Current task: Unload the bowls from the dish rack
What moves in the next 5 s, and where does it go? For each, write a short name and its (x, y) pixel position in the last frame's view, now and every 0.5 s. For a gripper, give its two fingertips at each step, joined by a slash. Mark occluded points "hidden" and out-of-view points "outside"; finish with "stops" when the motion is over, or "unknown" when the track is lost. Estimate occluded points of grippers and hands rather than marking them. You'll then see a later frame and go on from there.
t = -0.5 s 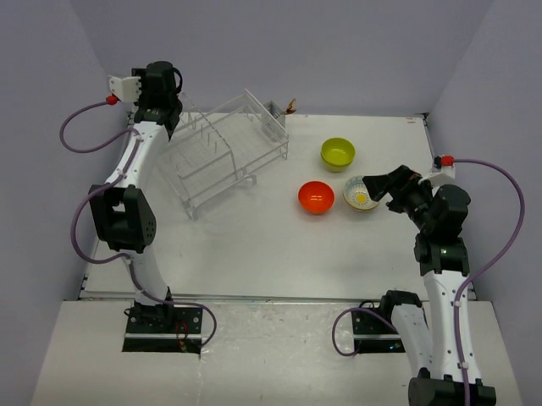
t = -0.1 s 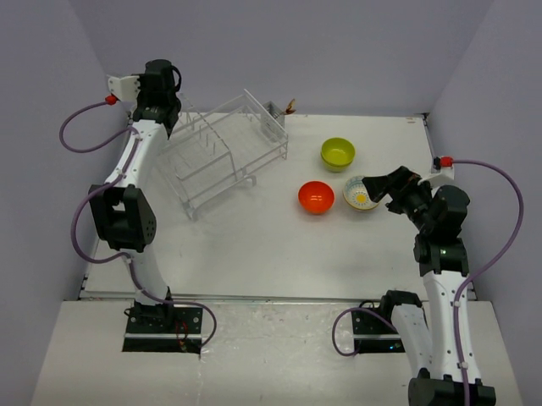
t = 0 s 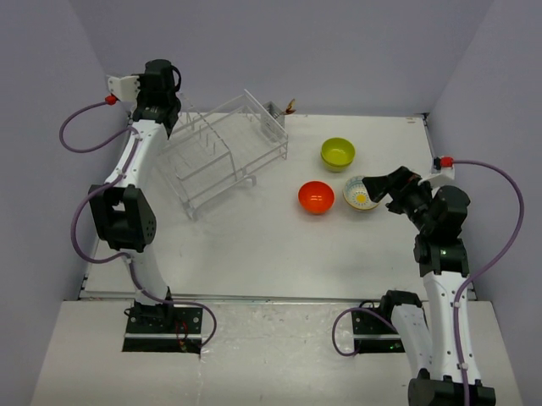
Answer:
orange bowl: hidden hidden (180, 41) (236, 94) (296, 205) (308, 221) (313, 222) (315, 209) (317, 194) stops
robot's left gripper: (157, 76)/(157, 75) (159, 74)/(159, 73) (168, 46)/(168, 45) (340, 149)/(340, 149) (296, 239)/(296, 239) (293, 252)/(293, 253) (298, 252)/(298, 253) (285, 205)/(292, 238) (192, 173)/(228, 180) (181, 178)/(217, 180) (147, 175)/(181, 166)
robot's right gripper: (365, 178)/(387, 186) (365, 179)/(387, 187) (365, 179)/(387, 187) (386, 166)/(410, 178) (356, 185)/(380, 194) (317, 216)/(339, 214) (318, 229)/(318, 229) (337, 198)/(338, 198) (333, 194)/(334, 194) (326, 187)/(340, 190) (383, 167)/(417, 176)

